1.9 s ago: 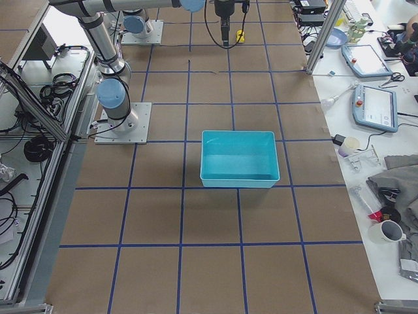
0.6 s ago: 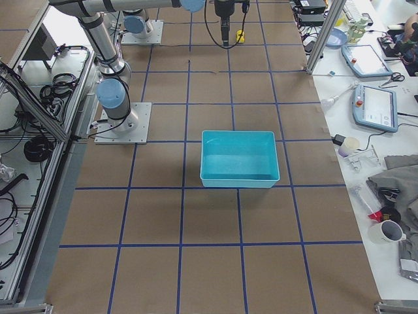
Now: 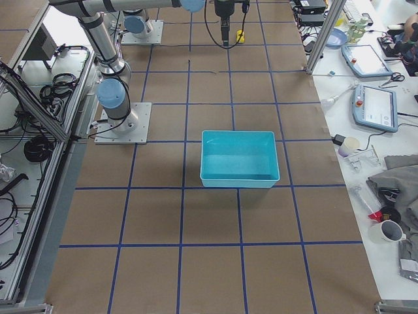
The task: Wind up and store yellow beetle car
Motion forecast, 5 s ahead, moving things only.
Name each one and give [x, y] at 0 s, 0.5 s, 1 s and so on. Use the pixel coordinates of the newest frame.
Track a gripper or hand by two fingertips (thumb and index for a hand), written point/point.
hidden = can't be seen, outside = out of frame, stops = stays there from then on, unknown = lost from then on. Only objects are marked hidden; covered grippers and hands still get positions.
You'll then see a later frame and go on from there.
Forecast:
human hand: [404, 39]/[401, 39] [404, 39]/[401, 39] [404, 39]/[401, 39] [403, 39]/[400, 39] [402, 40]/[398, 40] [400, 41]/[396, 40] [395, 41]/[390, 40] [390, 41]/[385, 39] stops

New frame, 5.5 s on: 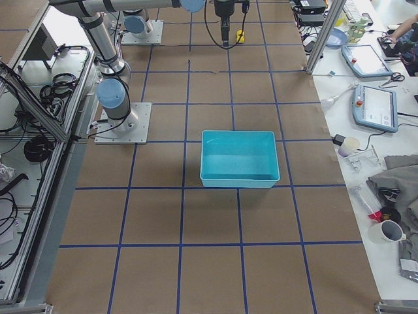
robot's left gripper: outside outside outside outside [243, 8]/[234, 14] [247, 22]/[234, 25] [248, 32]/[234, 33] [247, 36]/[235, 37] [247, 36]/[235, 37] stops

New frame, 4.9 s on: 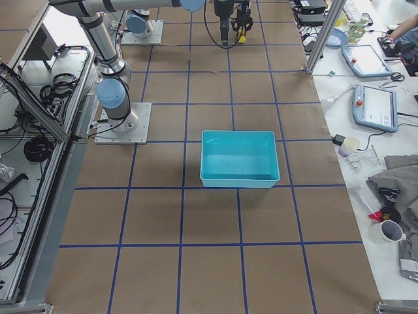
yellow beetle toy car: [242, 37] [241, 35] [241, 33] [239, 29] [239, 30] [239, 35] [240, 44] [242, 61] [242, 65] stops
robot's left gripper: [244, 36]/[237, 36] [243, 36]/[237, 36] [243, 33]/[237, 33] [242, 29]/[236, 29] [240, 26]/[234, 26] [243, 23]/[231, 24] [244, 22]/[232, 23] [246, 22]/[233, 23] [246, 22]/[233, 23] [246, 20]/[233, 23] [240, 5]/[230, 11]

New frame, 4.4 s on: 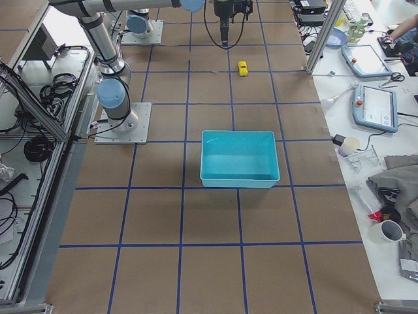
robot's left gripper: [246, 21]/[233, 24] [241, 7]/[231, 13] outside outside stops
robot's right gripper: [226, 33]/[225, 46] [226, 35]/[226, 48] [229, 44]/[229, 57] [233, 45]/[236, 57] [232, 42]/[240, 52] [229, 36]/[241, 44] [229, 48]/[244, 48] [233, 61]/[248, 58] [234, 64]/[248, 63] stops

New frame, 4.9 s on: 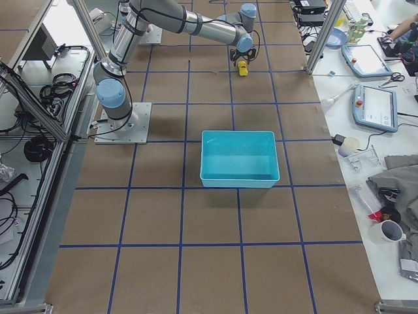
yellow beetle toy car: [243, 68] [246, 66] [249, 65] [252, 67] [253, 96] [254, 124] [247, 141] [239, 154] [235, 161] stops
human hand: [388, 42]/[382, 40] [388, 42]/[382, 40] [388, 42]/[382, 40] [388, 42]/[382, 40] [388, 42]/[382, 40] [388, 42]/[382, 40] [388, 42]/[382, 40] [388, 42]/[382, 40] [388, 42]/[382, 40] [387, 41]/[381, 38] [377, 31]/[370, 23]
robot's right gripper: [234, 66]/[247, 64] [237, 66]/[244, 66] [239, 64]/[246, 63] [250, 63]/[257, 62] [255, 84]/[263, 84] [251, 120]/[261, 120] [238, 149]/[247, 149] [232, 156]/[240, 157] [229, 156]/[243, 157] [230, 146]/[250, 146] [228, 123]/[250, 121]

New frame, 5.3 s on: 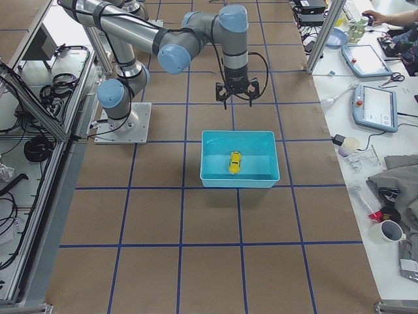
human hand: [371, 24]/[362, 14] [377, 20]/[371, 11] [383, 16]/[379, 9] [388, 12]/[387, 7] [392, 10]/[391, 5] [396, 8]/[394, 3] [399, 7]/[397, 3] [398, 9]/[397, 4] stops
robot's right gripper: [227, 108]/[250, 105] [226, 91]/[250, 92] [228, 67]/[249, 71] [226, 41]/[242, 47] [226, 30]/[237, 39] [228, 28]/[234, 39] [228, 28]/[235, 38] [230, 31]/[236, 41] [236, 30]/[239, 41] [234, 30]/[234, 41] [234, 30]/[234, 42]

